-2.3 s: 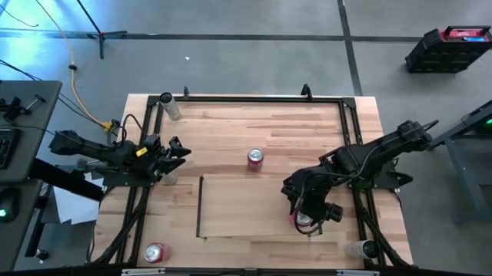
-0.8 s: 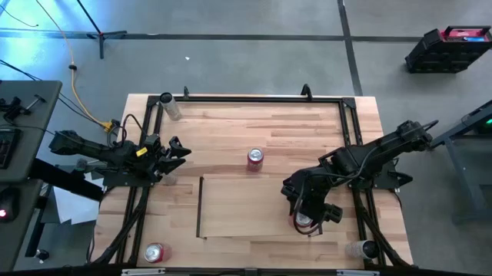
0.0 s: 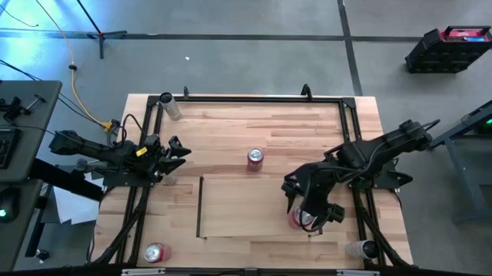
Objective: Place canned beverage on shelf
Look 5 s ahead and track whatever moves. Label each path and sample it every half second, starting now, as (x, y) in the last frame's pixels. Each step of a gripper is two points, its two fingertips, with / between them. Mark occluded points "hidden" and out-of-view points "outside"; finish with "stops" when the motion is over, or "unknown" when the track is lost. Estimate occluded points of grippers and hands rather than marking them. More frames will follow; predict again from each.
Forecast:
robot's right gripper: (310, 228)/(288, 214) (302, 209)/(285, 187) (307, 179)/(302, 153) (323, 158)/(326, 134) (336, 151)/(342, 132) (336, 156)/(344, 138) (335, 159)/(343, 141) (335, 159)/(345, 143) (337, 167)/(348, 152) stops

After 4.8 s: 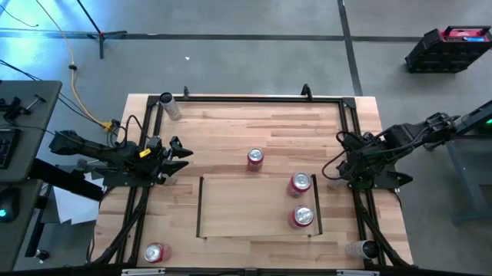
tall pale can with black top: (340, 179) (340, 179) (340, 179) (340, 179) (340, 179) (340, 179) (340, 179) (340, 179) (340, 177) (332, 164) (321, 128)
robot's right gripper: (337, 167)/(349, 152) (336, 168)/(348, 152) (335, 168)/(348, 153) (338, 176)/(349, 159) (340, 178)/(349, 161) (338, 180)/(349, 163) (338, 184)/(348, 167) (341, 182)/(347, 171) (343, 183)/(348, 173) (341, 166)/(344, 155) (328, 138)/(334, 125)

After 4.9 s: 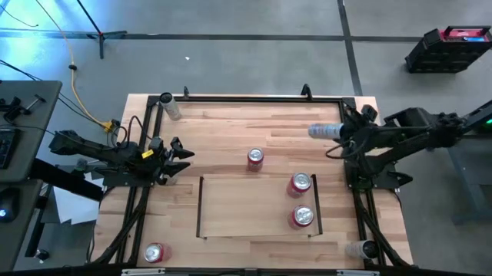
tall pale can with black top: (327, 131) (294, 117) (276, 130) (270, 154) (276, 182) (268, 179) (270, 187) (271, 196) stops
robot's left gripper: (194, 155)/(191, 164) (195, 155)/(191, 164) (195, 155)/(191, 164) (194, 155)/(191, 164) (183, 156)/(176, 168) (217, 166)/(210, 180) (239, 191)/(232, 202) (251, 196)/(247, 208) (259, 194)/(258, 207) (262, 193)/(262, 205) (264, 192)/(264, 204)
robot's right gripper: (334, 139)/(340, 127) (301, 126)/(306, 111) (284, 136)/(282, 121) (282, 154)/(272, 141) (289, 179)/(276, 168) (281, 178)/(269, 165) (279, 190)/(271, 175) (284, 205)/(281, 189) (280, 205)/(281, 189) stops

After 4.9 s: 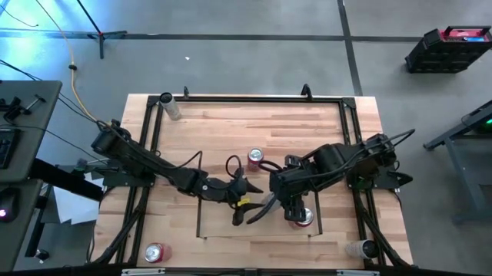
tall pale can with black top: (273, 199) (273, 198) (270, 198) (266, 196) (265, 195) (265, 196) (264, 196) (264, 194) (266, 194) (270, 196) (271, 195)
robot's left gripper: (264, 191)/(264, 203) (264, 193)/(264, 205) (260, 194)/(260, 206) (259, 194)/(259, 206) (256, 194)/(256, 206) (254, 195)/(252, 208) (254, 196)/(253, 209) (254, 193)/(254, 206) (254, 183)/(255, 196) (261, 196)/(260, 209) (259, 190)/(259, 203)
robot's right gripper: (280, 203)/(281, 187) (281, 202)/(280, 186) (277, 201)/(276, 185) (271, 202)/(269, 184) (270, 203)/(268, 185) (271, 204)/(269, 183) (277, 199)/(275, 179) (275, 191)/(275, 171) (283, 191)/(284, 169) (286, 201)/(287, 179) (281, 204)/(282, 182)

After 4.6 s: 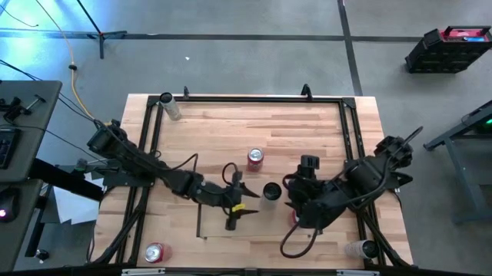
robot's left gripper: (261, 198)/(259, 211) (259, 187)/(259, 200) (261, 182)/(262, 194) (261, 187)/(261, 200) (261, 188)/(260, 201) (260, 190)/(259, 203) (264, 182)/(262, 195) (266, 181)/(260, 198) (266, 184)/(259, 204) (266, 186)/(259, 205) (258, 179)/(254, 200)
robot's right gripper: (285, 201)/(287, 179) (280, 203)/(281, 182) (276, 196)/(278, 175) (277, 198)/(277, 176) (278, 195)/(275, 174) (280, 194)/(277, 173) (282, 195)/(279, 174) (281, 198)/(277, 177) (279, 197)/(276, 176) stops

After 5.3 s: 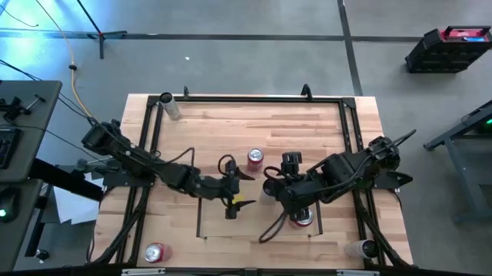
robot's left gripper: (255, 179)/(256, 200) (262, 182)/(264, 202) (265, 179)/(268, 198) (266, 177)/(269, 196) (266, 175)/(270, 194) (268, 173)/(271, 193) (267, 175)/(269, 196) (248, 207)/(243, 230) (233, 242)/(220, 267) (231, 250)/(217, 274) (240, 244)/(229, 270)
robot's right gripper: (279, 197)/(277, 176) (286, 201)/(285, 178) (287, 204)/(287, 181) (291, 211)/(290, 188) (292, 213)/(291, 189) (292, 213)/(291, 189) (291, 213)/(291, 189) (295, 241)/(290, 215) outside outside outside

